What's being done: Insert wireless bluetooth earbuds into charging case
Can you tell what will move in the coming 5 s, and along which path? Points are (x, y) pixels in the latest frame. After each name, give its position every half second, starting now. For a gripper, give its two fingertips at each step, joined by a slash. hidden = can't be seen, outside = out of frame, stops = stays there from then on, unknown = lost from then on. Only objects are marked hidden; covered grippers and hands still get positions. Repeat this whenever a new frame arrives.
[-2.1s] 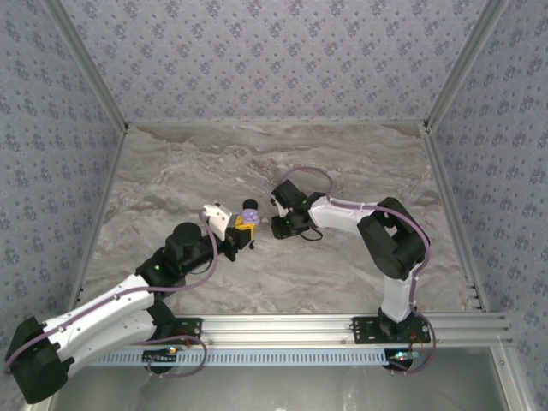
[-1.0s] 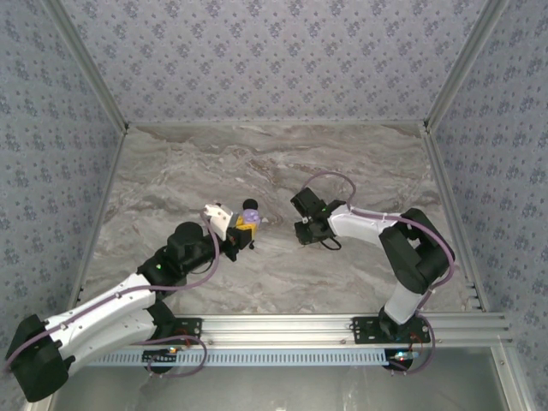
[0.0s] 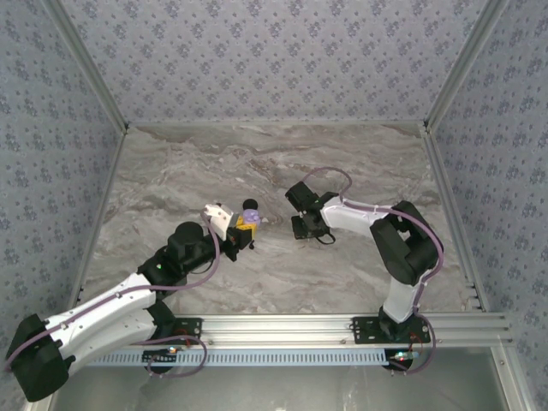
purple charging case: (251, 217) (251, 217) (251, 217) (251, 217) (251, 217) (255, 218) (259, 220) (264, 221) (266, 219) (268, 215) (271, 212)
robot's left gripper: (251, 221)/(255, 224) (251, 221)/(255, 224) (251, 221)/(255, 224) (251, 221)/(255, 224) (251, 221)/(255, 224) (252, 221)/(255, 224) (262, 222)/(265, 225) (265, 225)/(268, 228) (268, 221)/(271, 224) (270, 217)/(273, 220) (275, 211)/(278, 214)
robot's right gripper: (298, 231)/(307, 229) (299, 230)/(307, 229) (299, 231)/(307, 230) (300, 232)/(307, 230) (300, 233)/(307, 231) (301, 232)/(306, 231) (300, 226)/(304, 226) (294, 212)/(298, 211) (284, 205)/(288, 203) (272, 201)/(277, 200) (269, 199)/(273, 197)

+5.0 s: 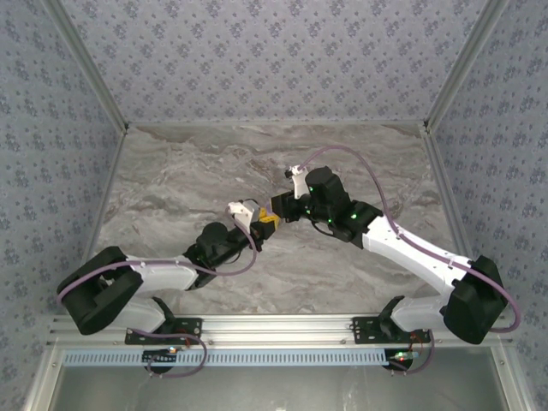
purple charging case: (271, 212) (271, 211) (271, 211) (271, 211) (271, 211) (270, 208) (266, 205) (257, 209) stops
purple earbud: hidden hidden hidden hidden hidden hidden (269, 205) (261, 208) stops
robot's left gripper: (275, 211)/(278, 214) (275, 211)/(279, 214) (277, 210)/(280, 213) (277, 210)/(280, 213) (277, 211)/(280, 214) (277, 210)/(281, 212) (268, 207)/(272, 209) (257, 212)/(261, 214) stops
robot's right gripper: (269, 199)/(273, 197) (269, 198)/(273, 196) (268, 199)/(273, 197) (268, 199)/(273, 197) (267, 203)/(272, 201) (269, 197)/(273, 195) (288, 198)/(293, 196) (310, 227)/(315, 226) (311, 235)/(315, 234) stops

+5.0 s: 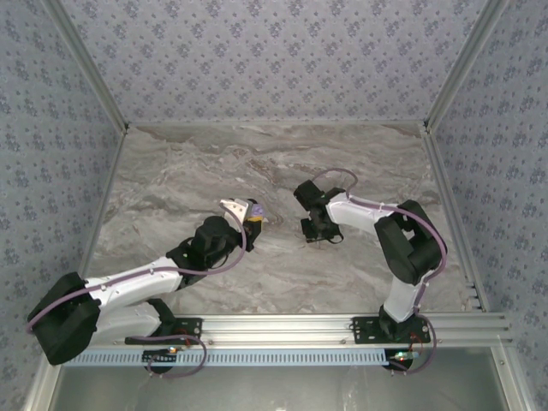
purple charging case: (257, 211) (258, 212) (266, 216) (275, 220) (282, 221) (284, 218) (285, 216) (285, 216) (283, 214) stops
purple earbud: (260, 210) (261, 211) (269, 216) (278, 221) (284, 223) hidden hidden hidden hidden hidden hidden
robot's left gripper: (258, 214)/(262, 216) (258, 215)/(262, 217) (269, 219)/(273, 221) (278, 226)/(281, 228) (284, 226)/(287, 229) (289, 218)/(293, 220) stops
robot's right gripper: (309, 237)/(317, 235) (311, 236)/(316, 235) (302, 225)/(306, 224) (294, 207)/(298, 206) (282, 206)/(287, 204) (279, 204)/(283, 202) (280, 203)/(285, 201) (281, 203)/(285, 201) (281, 204)/(285, 202) (279, 205)/(284, 203) (276, 208)/(283, 204)

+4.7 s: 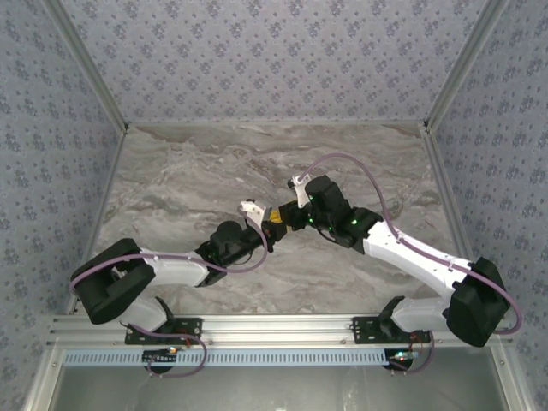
purple charging case: (282, 214) (280, 214) (279, 214) (281, 216) (285, 223) (287, 225) (289, 226) (286, 212) (283, 198) hidden hidden
purple earbud: hidden hidden hidden (286, 218) (289, 223) (291, 226) (294, 227) hidden hidden hidden hidden
robot's left gripper: (287, 214)/(290, 217) (287, 214)/(290, 217) (282, 212)/(286, 215) (280, 215)/(282, 218) (285, 224)/(286, 228) (287, 228)/(289, 232) (290, 228)/(291, 232) (288, 223)/(290, 226) (280, 201)/(284, 203) (286, 192)/(290, 193) (292, 182)/(295, 182)
robot's right gripper: (278, 207)/(282, 204) (275, 209)/(285, 203) (288, 202)/(301, 197) (307, 201)/(319, 198) (301, 208)/(307, 206) (294, 208)/(298, 207) (291, 212)/(294, 210) (293, 211)/(296, 209) (319, 207)/(325, 205) (322, 214)/(328, 213) (322, 215)/(329, 214)

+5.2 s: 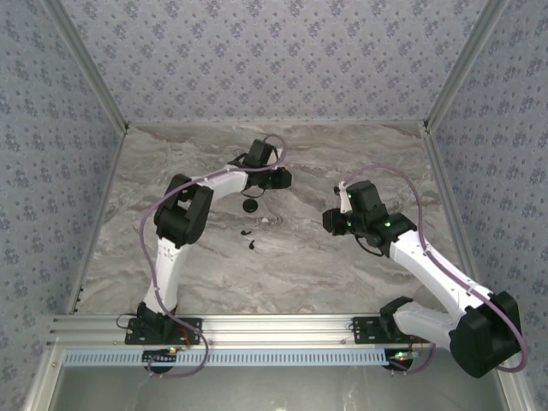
black charging case: (250, 205) (250, 205) (250, 205) (250, 205) hidden hidden hidden hidden hidden (286, 223) (286, 223)
robot's left gripper: (290, 180)/(293, 179) (286, 175)/(298, 175) (273, 171)/(290, 173) (247, 177)/(267, 181) (239, 199)/(260, 204) (242, 203)/(262, 207) (250, 200)/(261, 203) (269, 208)/(280, 212) (285, 215)/(296, 219) (282, 212)/(301, 220) (265, 211)/(281, 213)
robot's right gripper: (323, 216)/(329, 215) (324, 216)/(331, 216) (325, 217)/(332, 216) (325, 217)/(333, 216) (325, 218)/(333, 217) (325, 218)/(333, 217) (326, 220)/(334, 219) (328, 220)/(336, 219) (328, 223)/(336, 222) (325, 228)/(335, 227) (307, 221)/(315, 221)

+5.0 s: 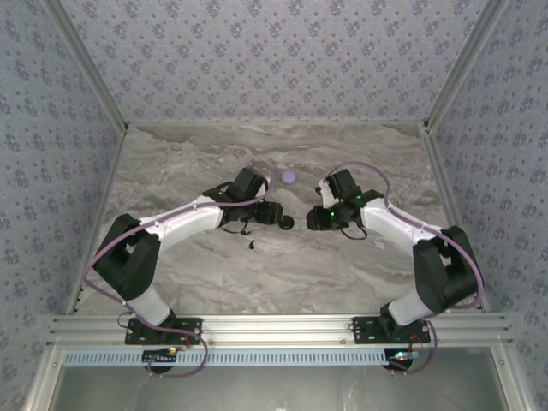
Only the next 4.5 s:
robot's left gripper: (266, 210)/(281, 213) (273, 228)/(278, 228) (278, 228)/(280, 228) (279, 225)/(280, 225) (277, 224)/(280, 224) (270, 214)/(280, 214) (275, 220)/(286, 218) (277, 223)/(288, 221) (282, 222)/(290, 220) (285, 221)/(291, 219)
robot's right gripper: (307, 222)/(316, 221) (296, 205)/(298, 205) (292, 209)/(294, 209) (291, 213)/(293, 213) (295, 212)/(298, 212) (291, 211)/(299, 211) (291, 217)/(296, 217) stops

